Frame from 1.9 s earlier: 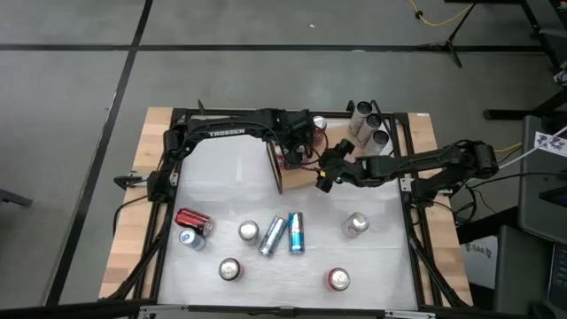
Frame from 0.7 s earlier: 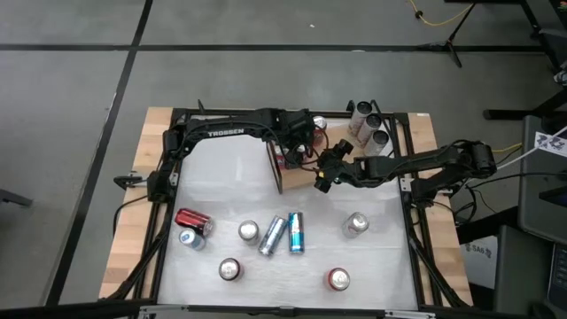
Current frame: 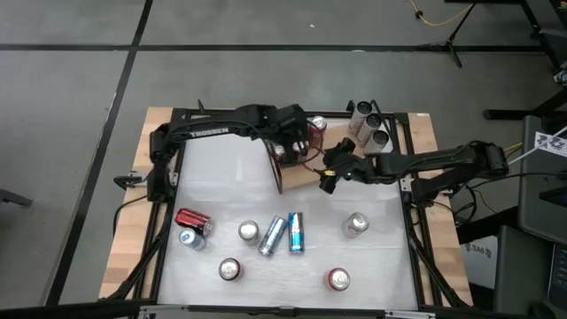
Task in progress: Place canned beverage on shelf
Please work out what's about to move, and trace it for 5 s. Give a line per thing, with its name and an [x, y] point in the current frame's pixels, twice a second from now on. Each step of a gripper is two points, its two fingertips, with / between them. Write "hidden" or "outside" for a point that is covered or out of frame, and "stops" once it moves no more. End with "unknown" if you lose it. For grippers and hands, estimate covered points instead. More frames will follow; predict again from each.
robot's left gripper: [297, 132]/[299, 153] [272, 128]/[274, 151] [260, 155]/[261, 179] [265, 180]/[264, 204] [269, 186]/[267, 210] stops
robot's right gripper: [315, 169]/[324, 151] [317, 181]/[322, 163] [324, 216]/[322, 195] [352, 274]/[340, 249] [356, 271]/[349, 246] [357, 231]/[361, 210] [357, 230]/[362, 210] [354, 232]/[359, 212] [354, 234]/[359, 215] [353, 233]/[358, 216] [338, 217]/[344, 201]

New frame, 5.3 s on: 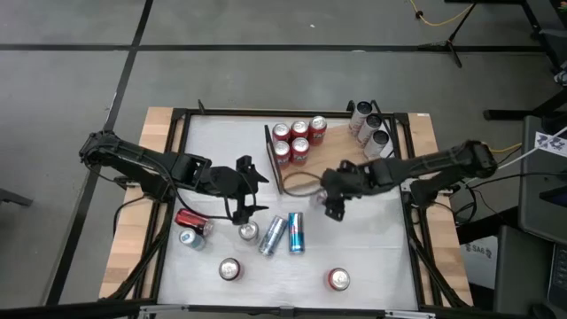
silver can: [322, 197] [312, 168] [304, 170] [300, 171] [301, 170] stops
robot's left gripper: [269, 182]/[269, 206] [266, 173]/[268, 197] [251, 153]/[258, 176] [252, 153]/[258, 175] [252, 153]/[258, 176] [252, 153]/[259, 176] [253, 157]/[259, 180] [253, 157]/[259, 180] [253, 158]/[259, 181] [252, 175]/[260, 194] [244, 203]/[254, 218]
robot's right gripper: [323, 201]/[328, 185] [309, 175]/[316, 161] [301, 173]/[308, 159] [300, 173]/[307, 159] [304, 173]/[312, 159] [305, 171]/[313, 157] [305, 172]/[313, 156] [304, 173]/[314, 156] [310, 169]/[319, 152] [313, 166]/[322, 148] [313, 166]/[322, 148]

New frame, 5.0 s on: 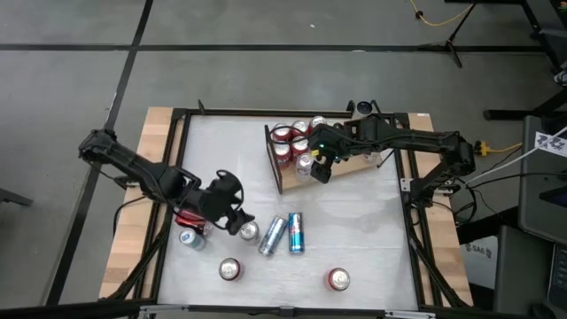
red soda can: [231, 269] [231, 269] [231, 269] [232, 269] [233, 269] [235, 268] [239, 266] [243, 259] [246, 252] stops
robot's left gripper: [244, 203]/[254, 218] [229, 243]/[238, 258] [221, 257]/[233, 271] [223, 259]/[237, 272] [222, 266]/[237, 278] [224, 266]/[238, 278] [231, 263]/[245, 276] [235, 253]/[248, 265] [241, 243]/[248, 260] [247, 243]/[247, 263] [247, 243]/[248, 263]
robot's right gripper: [313, 166]/[322, 148] [315, 167]/[324, 149] [315, 185]/[321, 165] [316, 197]/[320, 175] stops

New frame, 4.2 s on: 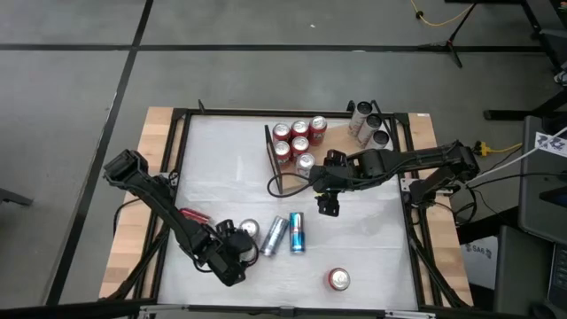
robot's left gripper: [242, 242]/[247, 261] [248, 242]/[248, 262] [247, 243]/[248, 263] [246, 242]/[249, 265] [231, 258]/[243, 276] [233, 274]/[250, 284] [238, 271]/[259, 274] [238, 255]/[260, 257] stops

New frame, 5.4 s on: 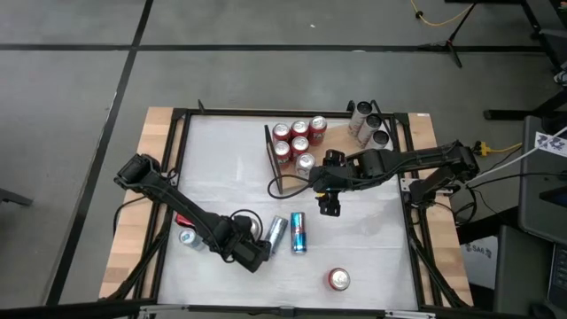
robot's left gripper: [239, 249]/[260, 253] [241, 250]/[258, 253] [242, 250]/[250, 265] [235, 252]/[228, 270] [235, 248]/[224, 268] [236, 247]/[226, 269] [237, 244]/[231, 266] [239, 243]/[231, 268] [230, 245]/[235, 270] [217, 247]/[232, 267] [220, 252]/[235, 272]

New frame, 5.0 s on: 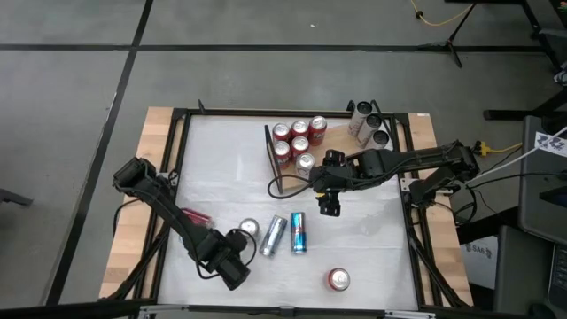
red soda can: hidden hidden hidden [299, 223] [311, 204] [327, 205] [319, 207] [312, 208] [311, 208] stops
robot's left gripper: [220, 252]/[235, 272] [222, 253]/[233, 268] [228, 263]/[238, 277] [268, 241]/[278, 254] [298, 186]/[306, 198] [320, 194]/[326, 208] [308, 195]/[314, 209] [305, 197]/[312, 213] [305, 196]/[313, 213] [305, 195]/[313, 214] [304, 192]/[312, 210]
robot's right gripper: [316, 197]/[319, 174] [319, 195]/[322, 172] [337, 185]/[341, 162] [342, 187]/[346, 165] [358, 180]/[361, 156] [363, 177]/[366, 154] stops

